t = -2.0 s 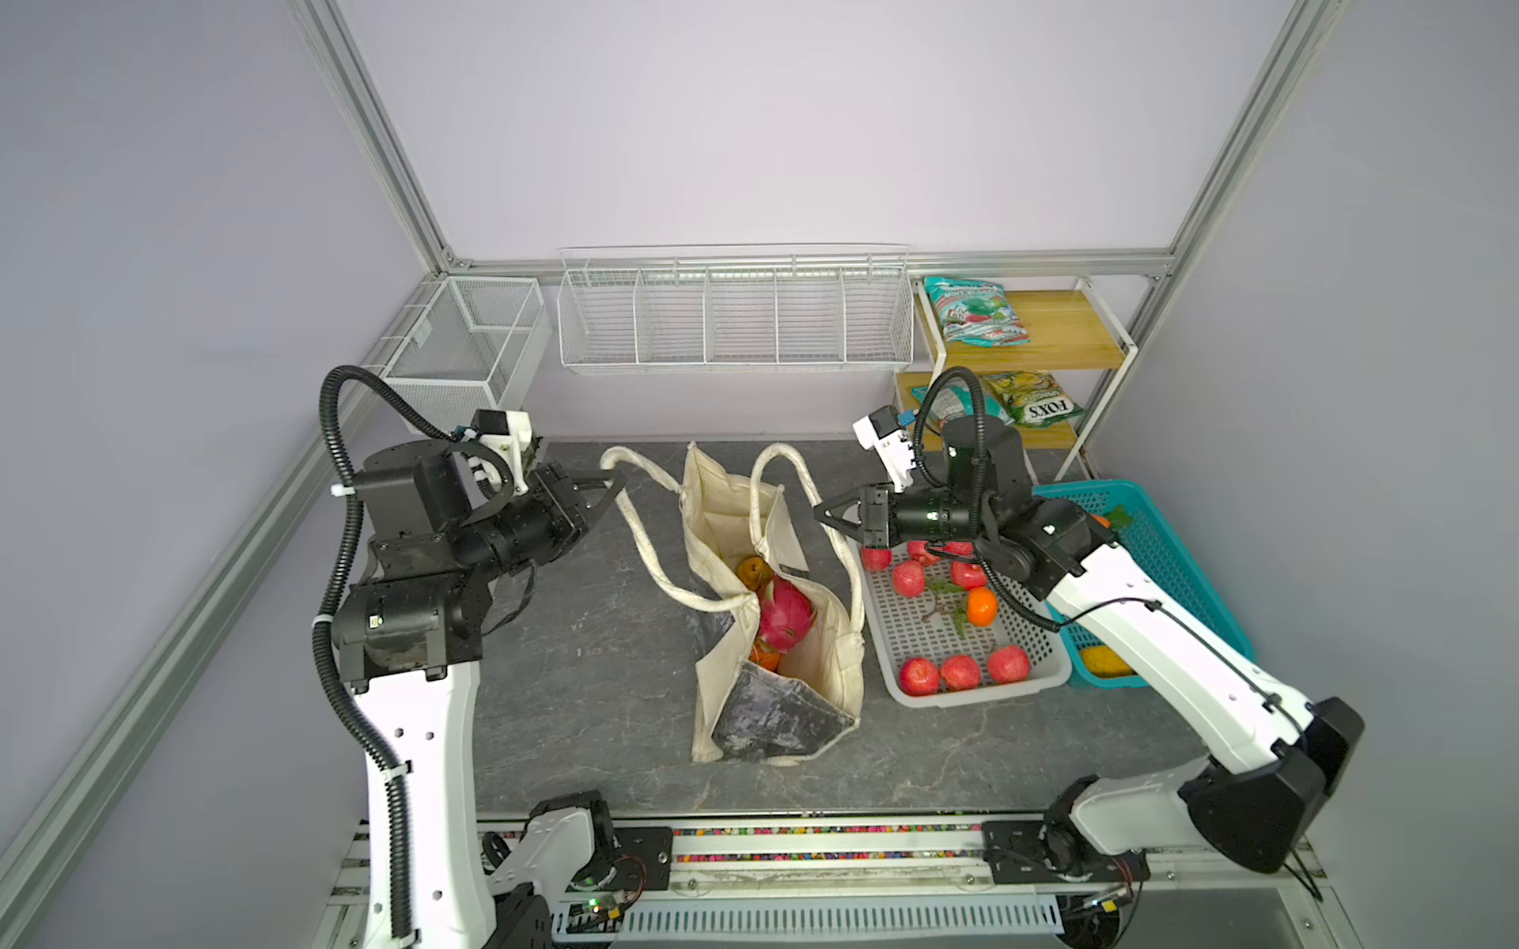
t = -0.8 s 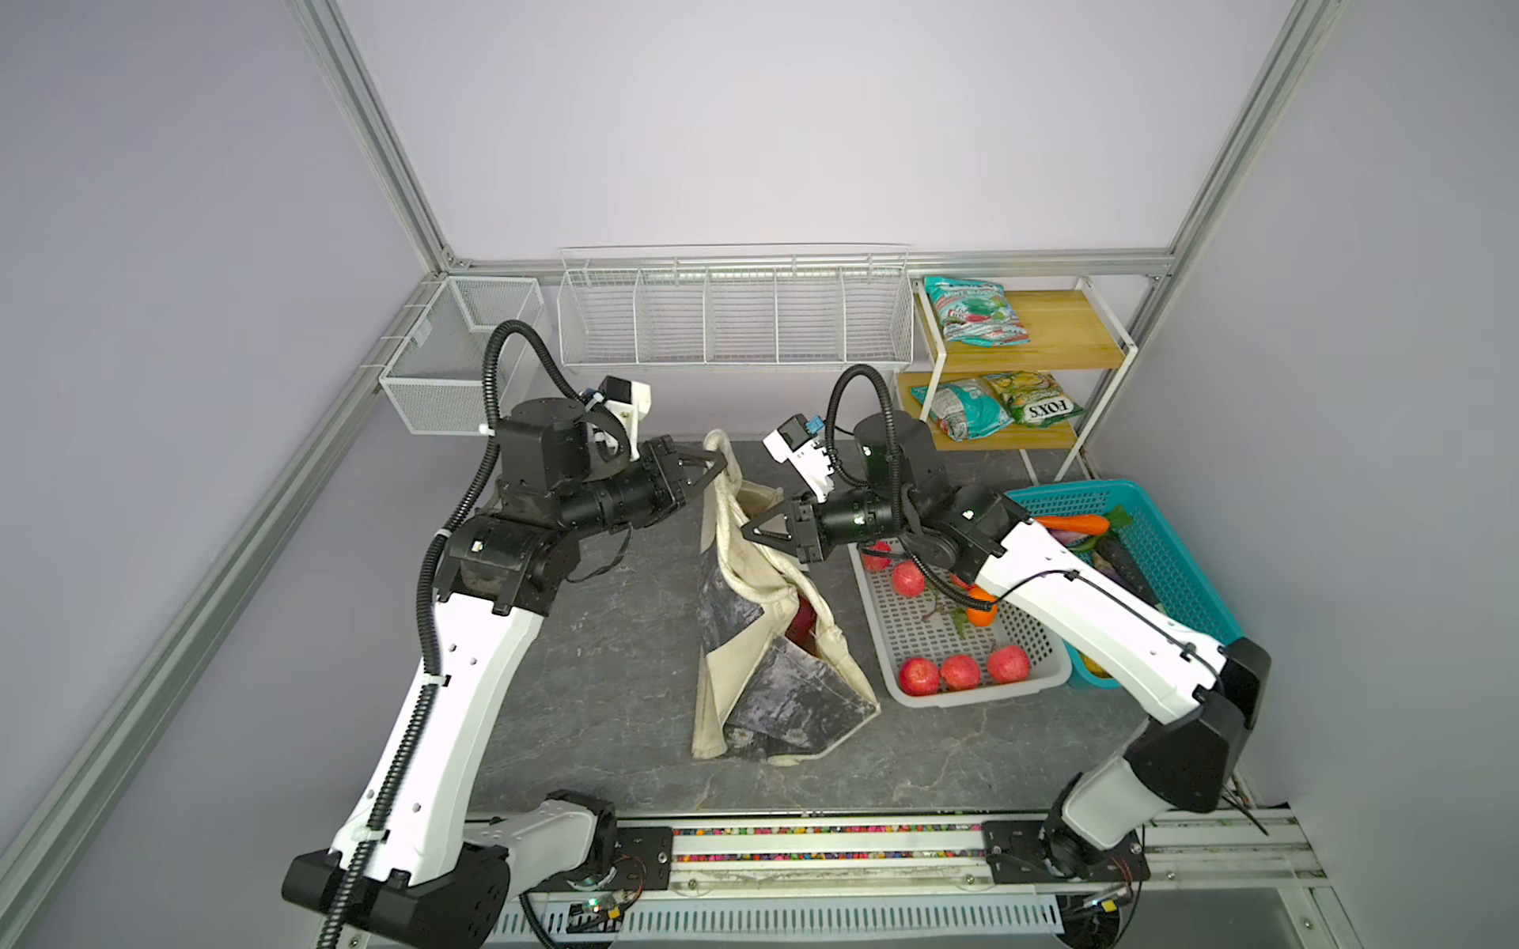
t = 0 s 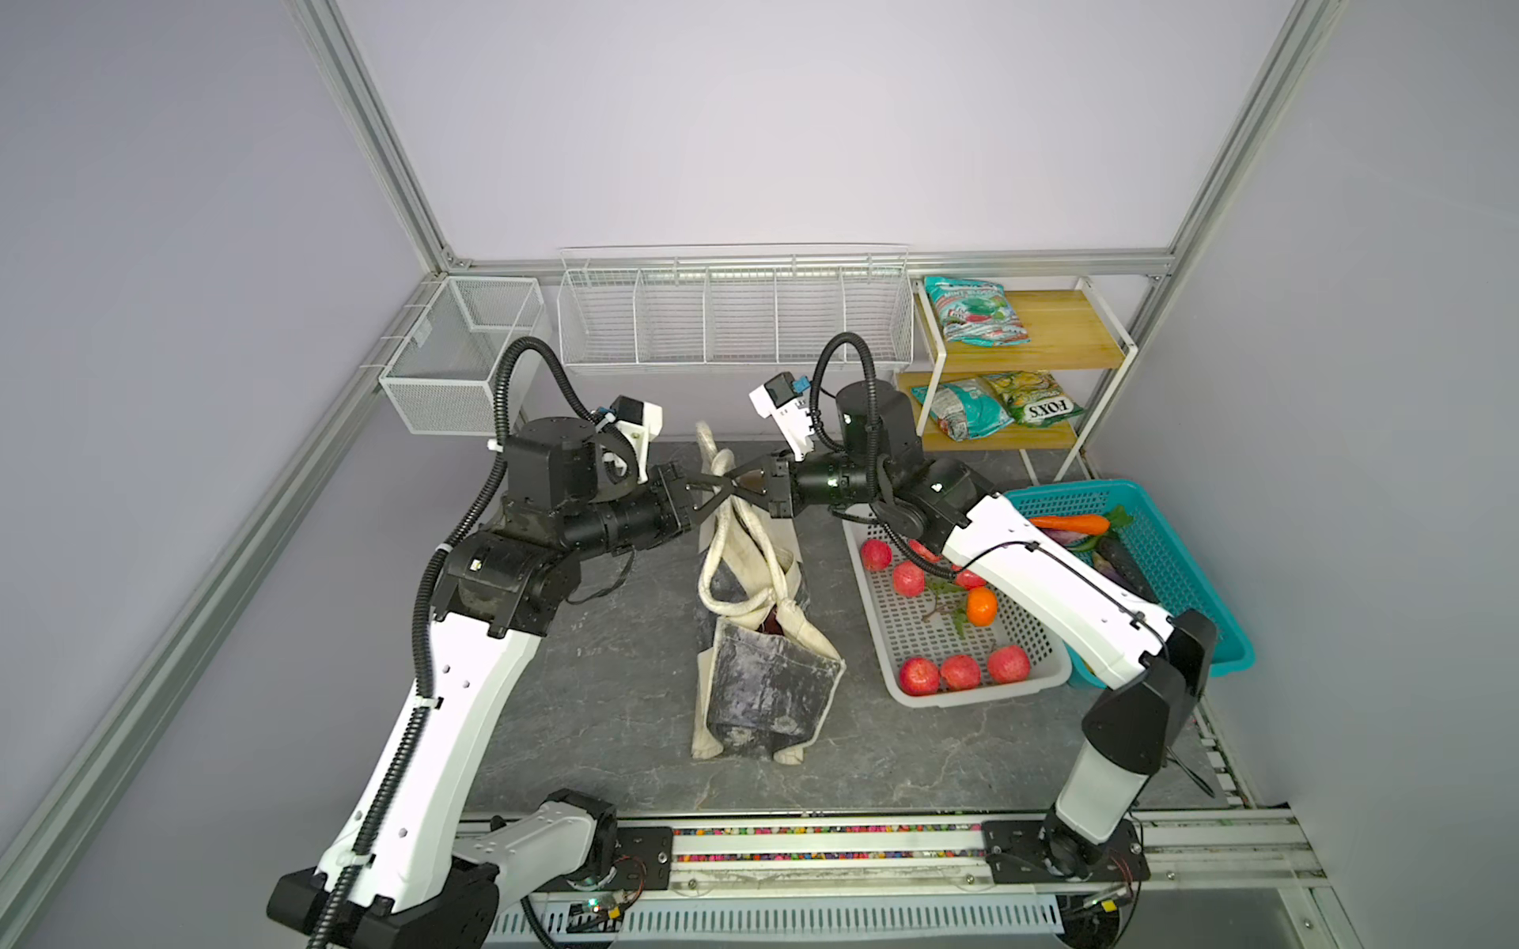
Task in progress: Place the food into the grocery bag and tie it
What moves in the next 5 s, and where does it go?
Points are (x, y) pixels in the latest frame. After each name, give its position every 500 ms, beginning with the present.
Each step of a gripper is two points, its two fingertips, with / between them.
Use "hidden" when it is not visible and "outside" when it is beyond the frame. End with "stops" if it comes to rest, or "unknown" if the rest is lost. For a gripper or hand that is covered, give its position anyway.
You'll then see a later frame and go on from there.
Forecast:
robot's left gripper: (728, 490)/(730, 488) (696, 507)/(730, 492) (659, 473)/(689, 451) (694, 457)/(717, 433) (713, 454)/(726, 441) (721, 447)/(727, 441) (716, 464)/(717, 462) (717, 500)/(719, 499) (714, 511)/(716, 510) (732, 500)/(734, 499) (746, 484)/(747, 482)
robot's right gripper: (720, 481)/(723, 481) (720, 469)/(722, 468) (725, 472)/(727, 471) (732, 483)/(734, 482) (731, 487)/(733, 486) (729, 492)/(731, 491) (734, 497)/(743, 490) (726, 498)/(735, 490) (721, 495)/(730, 487) (725, 501)/(738, 490) (815, 511)/(831, 496)

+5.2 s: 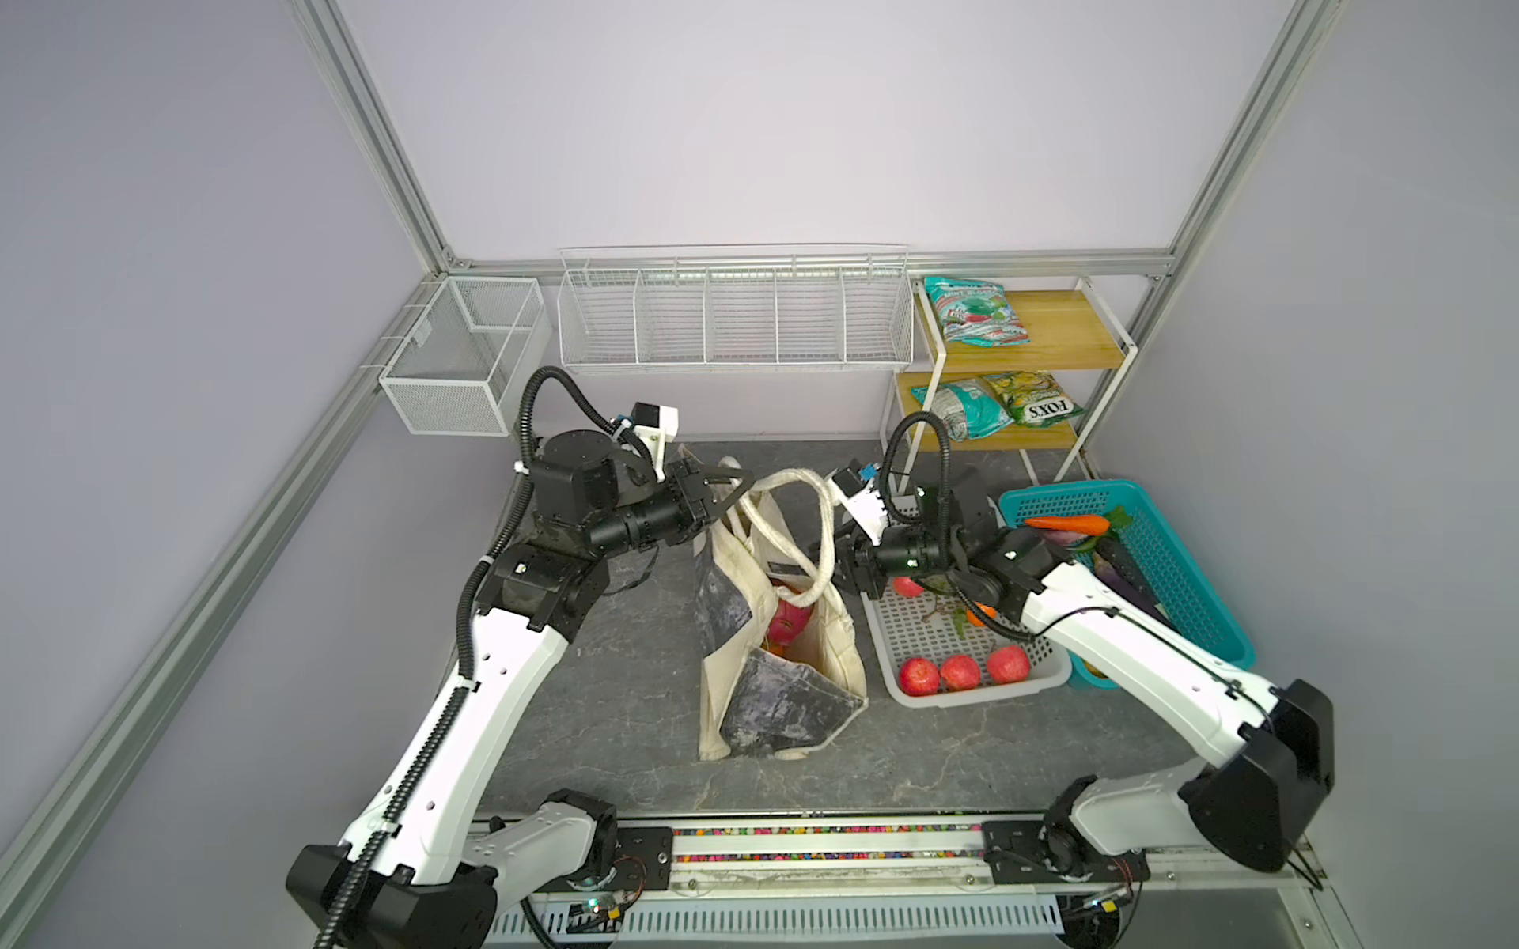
cream canvas grocery bag: (776, 626) (779, 631) (781, 633) (776, 635) (757, 638) (741, 638) stops
robot's left gripper: (750, 481)/(751, 480) (769, 510)/(770, 509) (790, 522)/(791, 521) (807, 513)/(808, 512) (808, 510)/(810, 509) (805, 514)/(806, 513) (799, 518)/(801, 517) (794, 519)/(795, 518) (786, 520)/(788, 519) (777, 524)/(778, 523) (758, 519)/(760, 518)
robot's right gripper: (800, 566)/(808, 552) (781, 601)/(783, 580) (774, 605)/(775, 583) (783, 622)/(785, 585) (778, 632)/(776, 580) (763, 625)/(757, 568) (737, 627)/(732, 572) (727, 625)/(723, 564) (713, 607)/(712, 566) (709, 593)/(710, 579) (745, 606)/(747, 598)

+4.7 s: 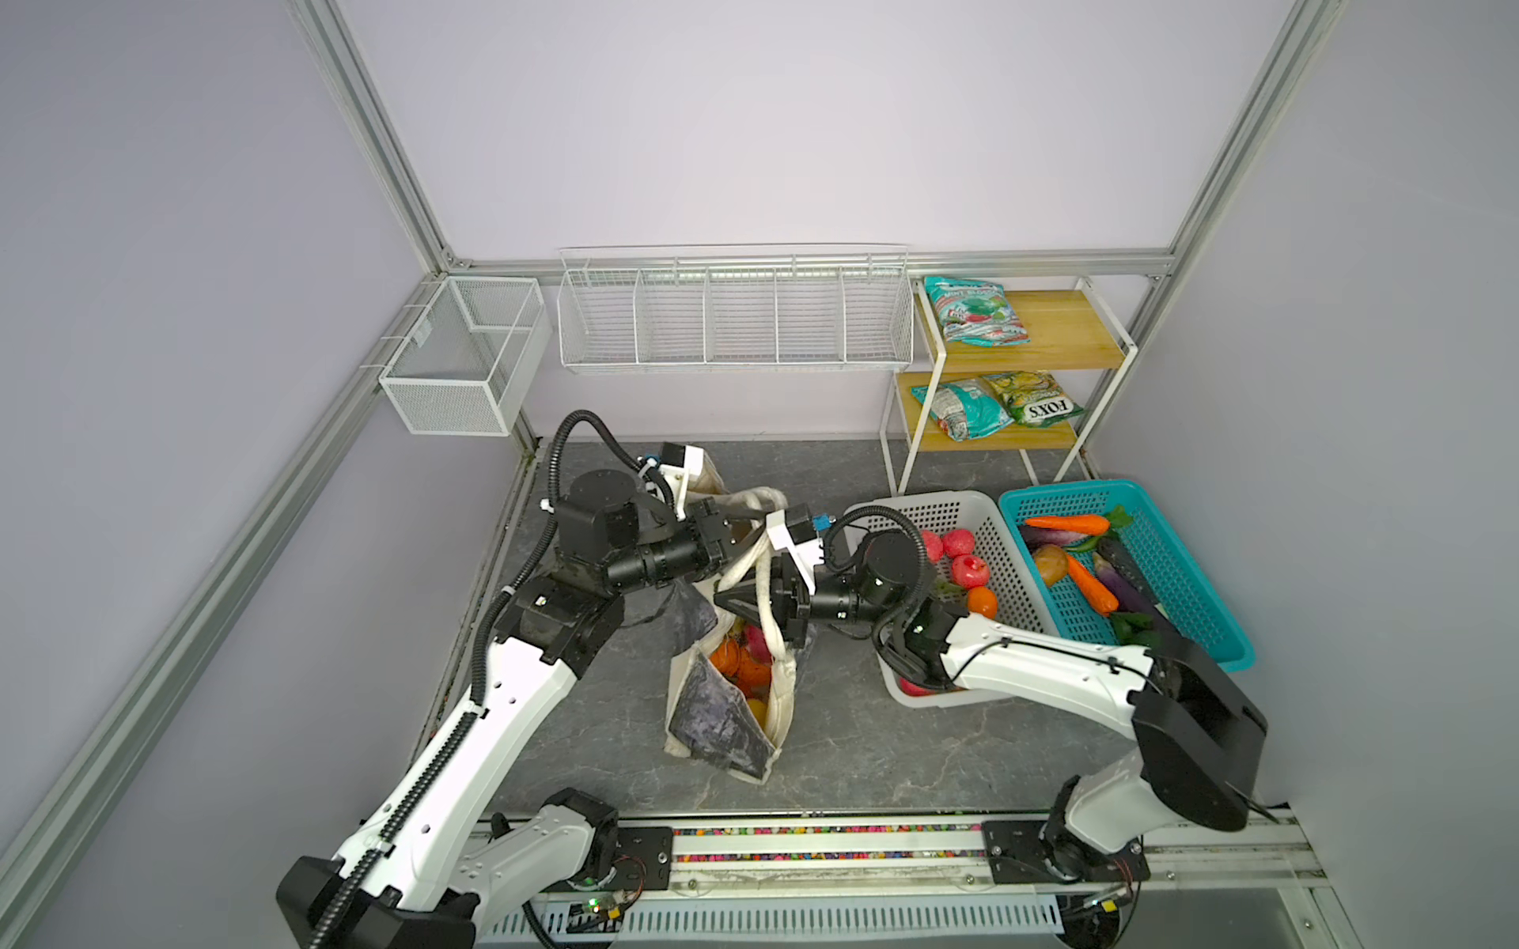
cream canvas grocery bag: (733, 633) (743, 628) (748, 626) (760, 625) stops
robot's left gripper: (770, 523)/(771, 522) (752, 521)/(753, 520) (718, 533)/(720, 532) (700, 568)/(701, 567) (681, 585)/(682, 583) (676, 582)/(677, 580) (676, 580)/(677, 579) (676, 577)/(677, 576) (675, 575)/(676, 574) (663, 574)/(664, 572) (639, 569)/(641, 568)
robot's right gripper: (714, 599)/(715, 589) (754, 609)/(756, 601) (787, 613)/(789, 608) (827, 592)/(830, 588) (859, 585)/(864, 581) (825, 604)/(839, 581) (815, 602)/(832, 560) (787, 614)/(791, 574) (775, 603)/(774, 591) (804, 577)/(805, 572) (851, 565)/(854, 562)

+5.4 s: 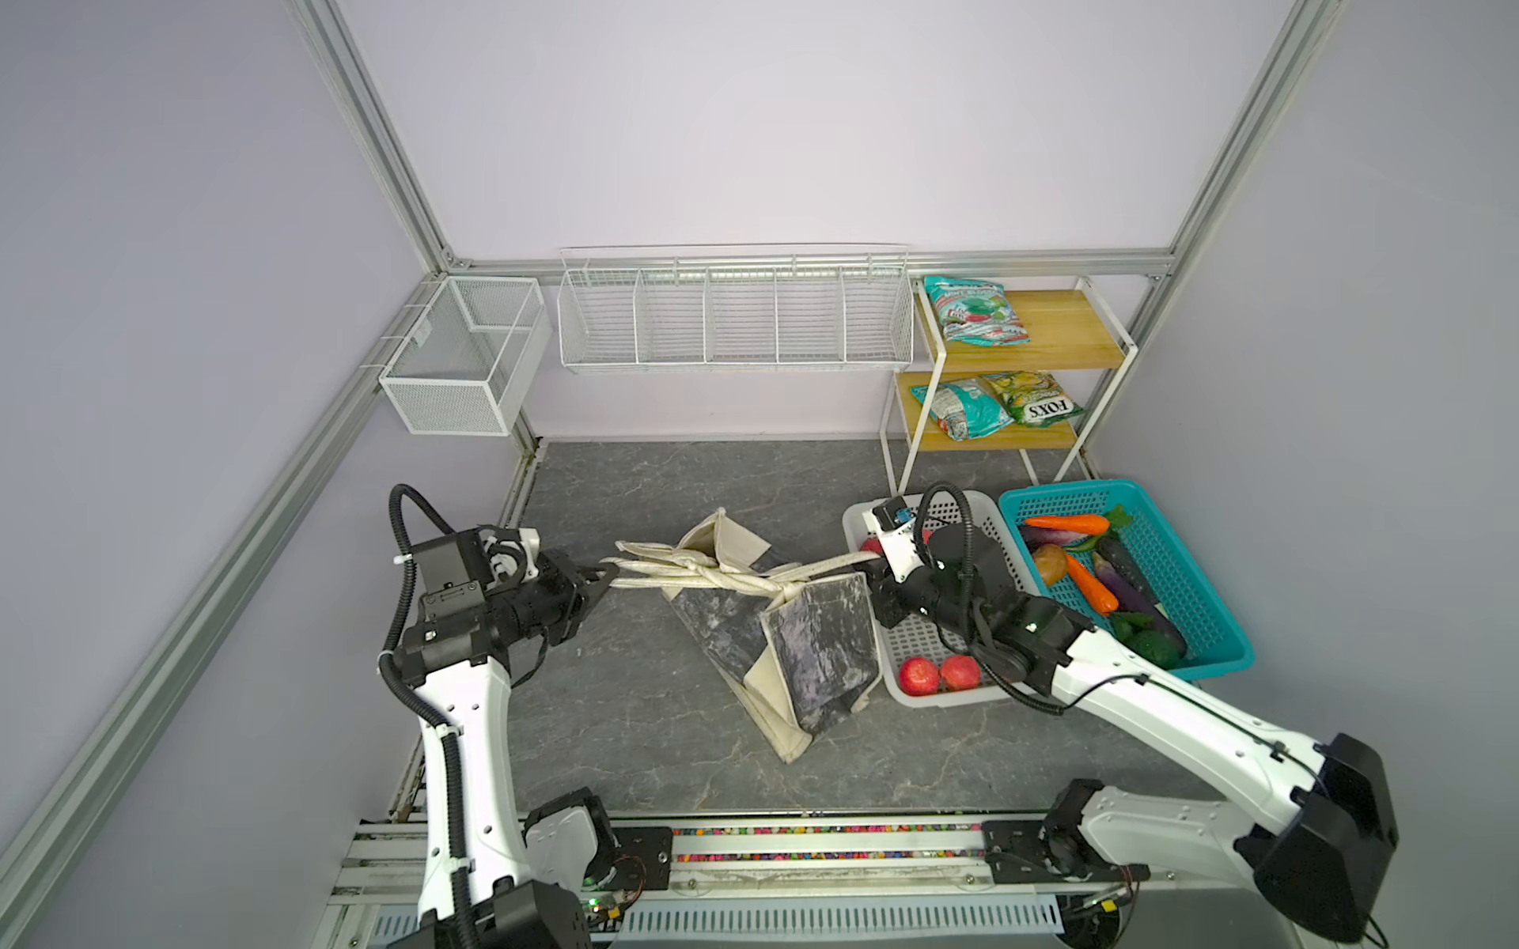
robot's left gripper: (607, 572)/(608, 570) (609, 567)/(610, 565) (607, 567)/(608, 565) (605, 563)/(606, 560) (605, 568)/(605, 565) (606, 569)/(606, 566) (615, 582)/(616, 580) (600, 603)/(614, 578) (562, 600)/(597, 558) (472, 595)/(528, 543) (468, 633)/(516, 578)
robot's right gripper: (860, 563)/(863, 561) (869, 565)/(872, 563) (871, 565)/(874, 563) (867, 565)/(871, 562) (873, 566)/(876, 564) (876, 579)/(881, 574) (885, 591)/(891, 585) (876, 611)/(899, 590) (884, 630)/(930, 580) (943, 572)/(1004, 544) (994, 571)/(1051, 570)

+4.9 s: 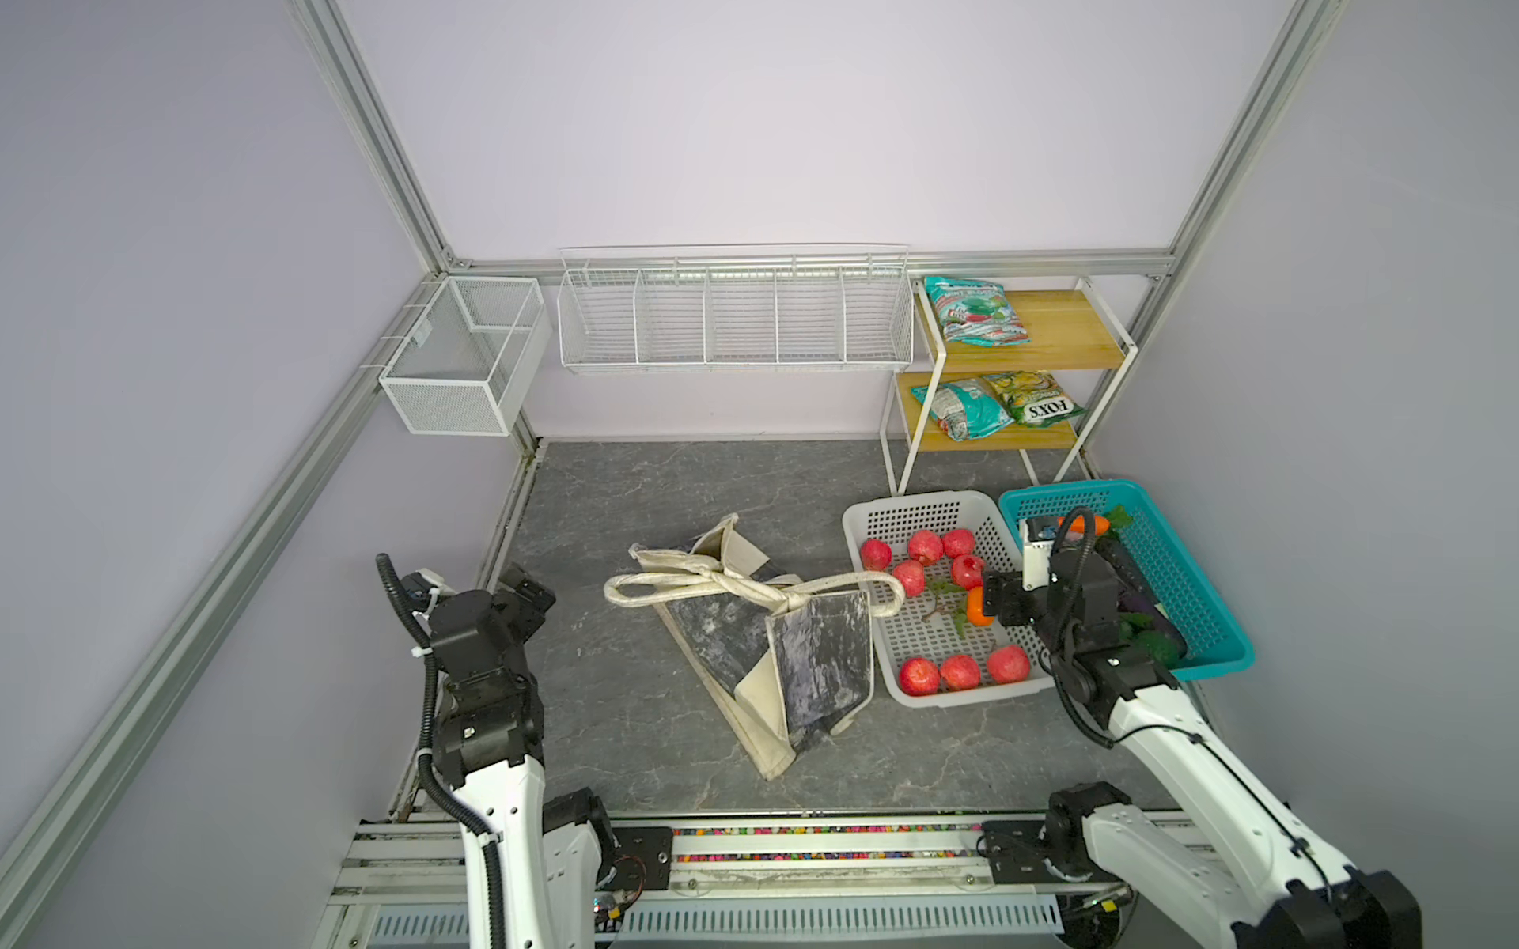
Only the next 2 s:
robot's left gripper: (463, 623)/(514, 569) (496, 628)/(547, 579) (519, 624)/(576, 588) (548, 586)/(606, 564) (555, 566)/(614, 547)
robot's right gripper: (984, 569)/(1042, 565) (1009, 570)/(1066, 576) (1005, 542)/(1060, 549) stops

